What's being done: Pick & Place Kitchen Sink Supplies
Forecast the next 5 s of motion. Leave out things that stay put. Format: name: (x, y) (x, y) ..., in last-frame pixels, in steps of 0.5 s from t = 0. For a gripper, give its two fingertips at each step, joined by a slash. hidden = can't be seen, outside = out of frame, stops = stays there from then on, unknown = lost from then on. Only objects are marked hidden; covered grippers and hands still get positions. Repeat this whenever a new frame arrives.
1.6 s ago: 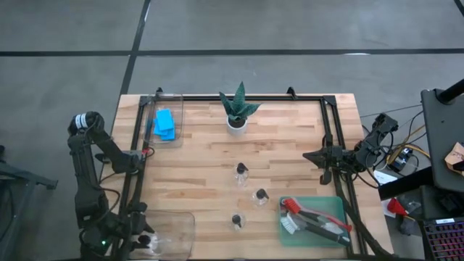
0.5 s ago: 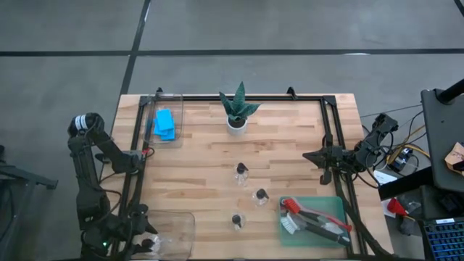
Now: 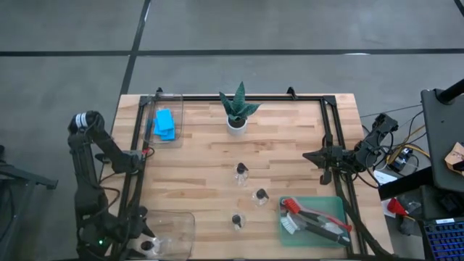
clear soap dispenser with black pump: (260, 197) (260, 197) (260, 197) (260, 197) (260, 197) (260, 197) (260, 197) (260, 197) (260, 197) (258, 192) (254, 185)
robot's left gripper: (153, 239)/(145, 258) (154, 223)/(146, 242) (154, 211)/(146, 230) (160, 193)/(157, 208) (163, 177)/(164, 189) (167, 168)/(169, 180) (169, 171)/(172, 181) (172, 176)/(174, 187) stops
robot's right gripper: (303, 155)/(303, 155) (303, 155)/(303, 155) (303, 155)/(303, 155) (303, 155)/(303, 155) (306, 149)/(306, 149) (299, 171)/(298, 169) (281, 193)/(280, 180) (263, 204)/(264, 188) (257, 198)/(259, 185) (256, 193)/(258, 187) (256, 187)/(257, 180)

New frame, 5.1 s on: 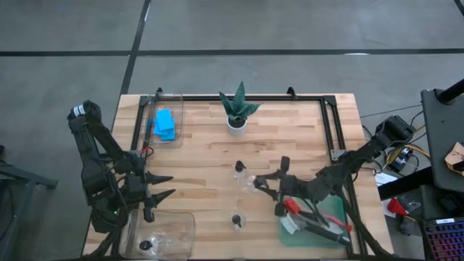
clear soap dispenser with black pump: (253, 184) (239, 192) (223, 201) (197, 218) (179, 230) stops
robot's right gripper: (255, 185)/(256, 178) (247, 187)/(247, 178) (226, 204)/(224, 195) (200, 221)/(197, 213) (180, 230)/(177, 222) (175, 234)/(172, 226) (177, 235)/(174, 226) (177, 238)/(171, 222) (189, 233)/(181, 215) (218, 225)/(209, 207) (240, 220)/(233, 202)

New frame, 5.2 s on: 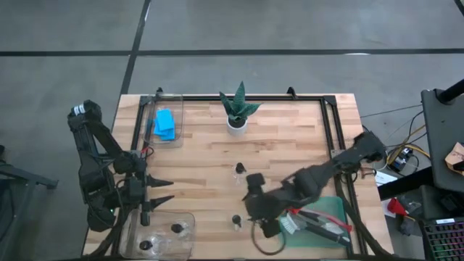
clear soap dispenser with black pump: (237, 221) (237, 221) (237, 221) (237, 221) (232, 215) (220, 201) (221, 196) (225, 205) (225, 210) stops
robot's left gripper: (173, 184)/(174, 195) (173, 183)/(174, 195) (174, 184)/(175, 195) (175, 186)/(177, 199) (177, 186)/(180, 202) (182, 179)/(187, 201) (185, 177)/(191, 199) (187, 176)/(193, 198) (188, 178)/(193, 200) (190, 180)/(195, 203) (202, 192)/(203, 215)
robot's right gripper: (248, 219)/(243, 202) (249, 223)/(246, 205) (237, 229)/(235, 212) (232, 226)/(231, 213) (229, 217)/(228, 210) (218, 205)/(217, 197) (217, 199)/(216, 191) (220, 207)/(219, 199) (220, 211)/(219, 202) (223, 218)/(220, 199) (237, 223)/(232, 205)

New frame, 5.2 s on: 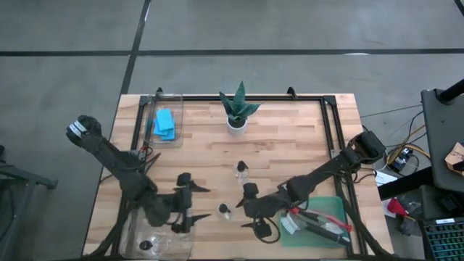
clear soap dispenser with black pump: (225, 211) (225, 211) (225, 211) (226, 210) (223, 208) (194, 203) (164, 199) (160, 212) (160, 222) stops
robot's left gripper: (209, 191)/(210, 214) (223, 196)/(222, 216) (226, 200)/(225, 214) (227, 203)/(227, 210) (223, 200)/(222, 208) (188, 182)/(185, 190) (166, 187)/(162, 194) (160, 205)/(157, 213) (163, 217)/(160, 225) (158, 220)/(157, 228) (159, 219)/(158, 227)
robot's right gripper: (240, 225)/(236, 207) (241, 227)/(237, 209) (242, 227)/(237, 209) (241, 227)/(237, 209) (241, 225)/(238, 207) (241, 221)/(238, 204) (237, 210)/(237, 193) (234, 206)/(235, 189) (232, 206)/(233, 188) stops

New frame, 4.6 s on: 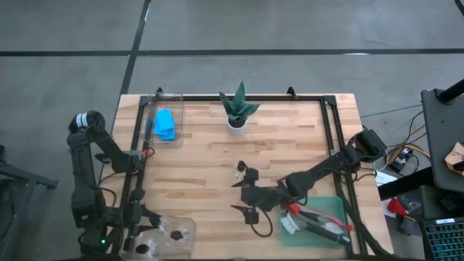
robot's left gripper: (159, 220)/(158, 228) (159, 218)/(158, 227) (158, 217)/(156, 231) (157, 213)/(154, 231) (157, 199)/(153, 217) (158, 178)/(157, 196) (190, 167)/(193, 184) (220, 150)/(221, 168) (241, 142)/(242, 158) (247, 150)/(247, 165) (247, 156)/(247, 164)
robot's right gripper: (231, 205)/(232, 187) (229, 203)/(230, 185) (229, 203)/(230, 185) (228, 201)/(229, 183) (227, 195)/(229, 177) (241, 198)/(242, 181) (249, 204)/(251, 186) (255, 212)/(256, 193) stops

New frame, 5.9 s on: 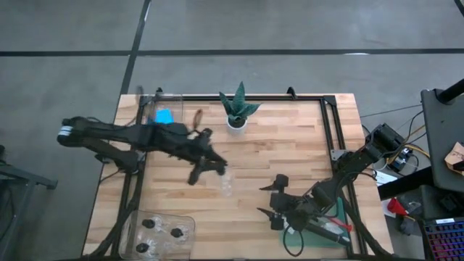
clear soap dispenser with black pump: (225, 180) (192, 215) (173, 242) (172, 249) stops
robot's left gripper: (226, 161)/(226, 166) (184, 200)/(181, 205) (168, 223)/(163, 228) (165, 247)/(160, 252) (178, 245)/(174, 250) (184, 246)/(180, 252) (188, 241)/(181, 254) (192, 211)/(188, 223) (209, 185)/(209, 186) (191, 165)/(191, 165) (175, 159)/(175, 159)
robot's right gripper: (257, 208)/(260, 190) (256, 203)/(259, 185) (253, 196)/(258, 179) (253, 195)/(257, 178) (252, 195)/(257, 178) (252, 195)/(257, 178) (252, 194)/(257, 178) (249, 187)/(255, 171) (245, 179)/(250, 167) (248, 170)/(248, 170) (273, 159)/(273, 159)

